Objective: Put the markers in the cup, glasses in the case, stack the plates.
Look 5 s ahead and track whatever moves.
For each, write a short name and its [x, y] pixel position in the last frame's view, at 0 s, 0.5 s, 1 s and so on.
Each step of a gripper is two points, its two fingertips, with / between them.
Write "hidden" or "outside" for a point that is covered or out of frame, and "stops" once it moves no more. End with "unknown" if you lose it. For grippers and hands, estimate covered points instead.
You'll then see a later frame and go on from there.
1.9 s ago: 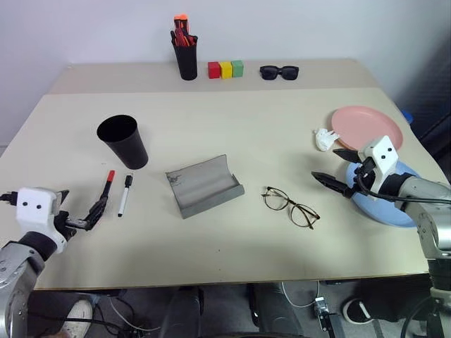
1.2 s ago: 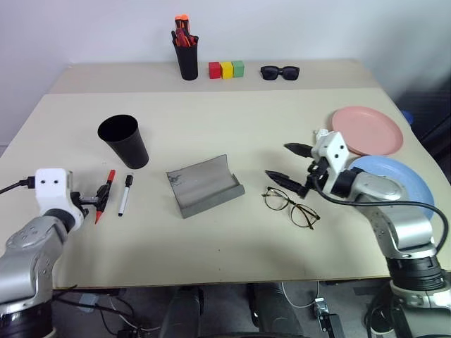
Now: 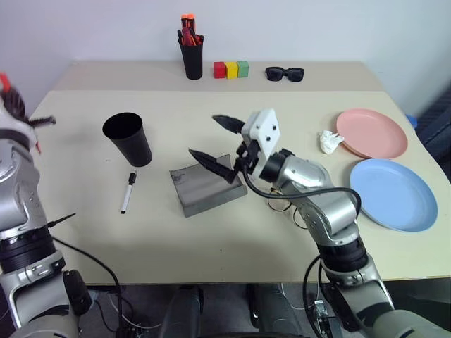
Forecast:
red marker: [22, 113] [84, 98] hidden [121, 139] stops
white marker with black cap: [125, 195] [125, 195] [125, 195] [125, 195] [126, 195] [128, 194] [130, 194] [132, 194] [133, 180] [111, 131] [99, 104]
left gripper: [15, 88]/[8, 88] [83, 72]/[75, 72] [104, 69]/[90, 69] [73, 87]/[53, 90] [103, 137]/[85, 138] [130, 179]/[117, 177] [144, 181]/[131, 178] [159, 184]/[144, 178] [151, 164]/[144, 160] [119, 106]/[112, 105] [100, 74]/[92, 75]
right gripper: [188, 149]/[211, 116] [182, 150]/[205, 118] [178, 152]/[201, 120] [180, 160]/[201, 126] [184, 173]/[202, 137] [187, 182]/[203, 146] [194, 186]/[209, 150] [202, 190]/[214, 155] [201, 187]/[214, 151] [188, 166]/[206, 131] [177, 154]/[198, 120]

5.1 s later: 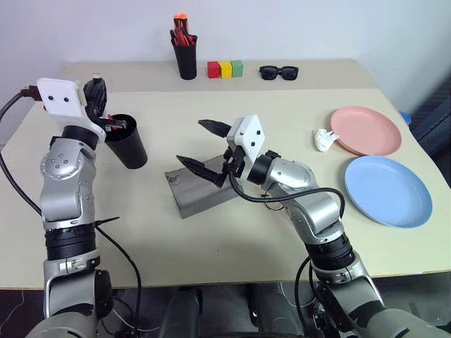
gray glasses case: [204, 187] [204, 187] [204, 187] [207, 187] [219, 181] [224, 180] [224, 180] [224, 180] [222, 180] [222, 180] [221, 191]
round-framed eyeglasses: [291, 208] [291, 208] [291, 208] [291, 208] [291, 208] [292, 207] [283, 199] [216, 175] [220, 185] [220, 185] hidden
left gripper: [102, 78]/[94, 79] [109, 84]/[87, 83] [204, 165]/[182, 143] [211, 212]/[205, 199] [216, 203]/[212, 192] [212, 193]/[210, 176] [193, 191]/[184, 176] [166, 193]/[152, 182] [175, 178]/[161, 165] [216, 143]/[212, 140] [215, 153]/[211, 150]
right gripper: [176, 156]/[197, 122] [176, 158]/[197, 123] [242, 195]/[253, 161] [255, 189]/[269, 156] [270, 201]/[285, 173] [288, 210]/[301, 188] [284, 195]/[287, 192] [216, 170]/[218, 167] [223, 192]/[228, 178] [238, 189]/[247, 162] [282, 174]/[293, 152]

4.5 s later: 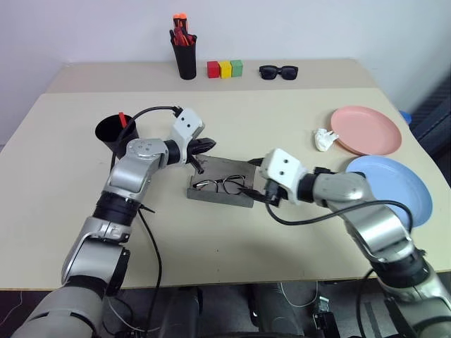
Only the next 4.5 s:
gray glasses case: [222, 180] [221, 191] [220, 203] stops
pink plate: [366, 130] [366, 130] [366, 130] [372, 120] [381, 102] [389, 137] [391, 172] [393, 193] stops
crumpled white tissue: [326, 139] [326, 139] [326, 139] [326, 139] [326, 139] hidden hidden hidden [386, 174] [375, 204]
left gripper: [216, 143]/[212, 140] [215, 153]/[211, 150] [214, 163]/[211, 161] [210, 165]/[207, 162] [206, 164]/[202, 162] [204, 166]/[201, 163] [207, 167]/[204, 165] [209, 169]/[206, 167] [196, 170]/[193, 168] [144, 179]/[141, 177]
right gripper: [238, 189]/[247, 162] [282, 174]/[293, 152] [325, 159]/[340, 143] [350, 145]/[358, 133] [361, 130]/[366, 122] [358, 143]/[365, 136] [334, 143]/[344, 136] [326, 143]/[335, 137] [370, 169]/[381, 158] [323, 158]/[345, 142]

